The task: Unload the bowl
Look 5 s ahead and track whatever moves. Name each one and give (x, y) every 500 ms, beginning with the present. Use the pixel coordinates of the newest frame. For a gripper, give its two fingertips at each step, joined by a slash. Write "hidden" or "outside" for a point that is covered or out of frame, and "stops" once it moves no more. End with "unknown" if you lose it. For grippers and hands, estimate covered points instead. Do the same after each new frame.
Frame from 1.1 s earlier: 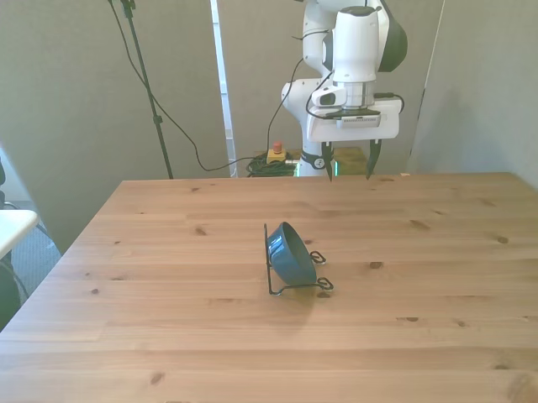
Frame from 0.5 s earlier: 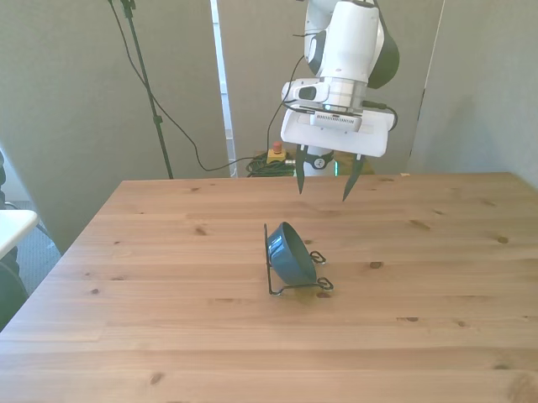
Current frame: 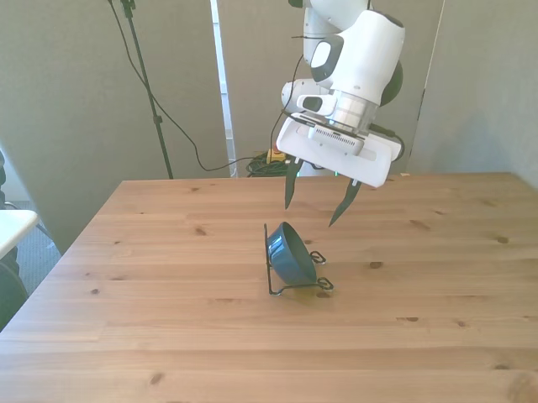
blue bowl: (292, 255) (292, 255) (292, 255) (292, 255) (292, 255) (292, 255) (294, 251) (338, 246) (398, 246) (439, 258) (429, 256)
gripper: (289, 206)/(329, 221) (276, 214)/(312, 236) (265, 216)/(299, 240) (262, 218)/(294, 243) (272, 225)/(292, 240) (277, 229)/(285, 235) (279, 230)/(279, 230) (294, 216)/(294, 216) (380, 231)/(381, 231) (405, 256)/(405, 256) (393, 255)/(396, 255)

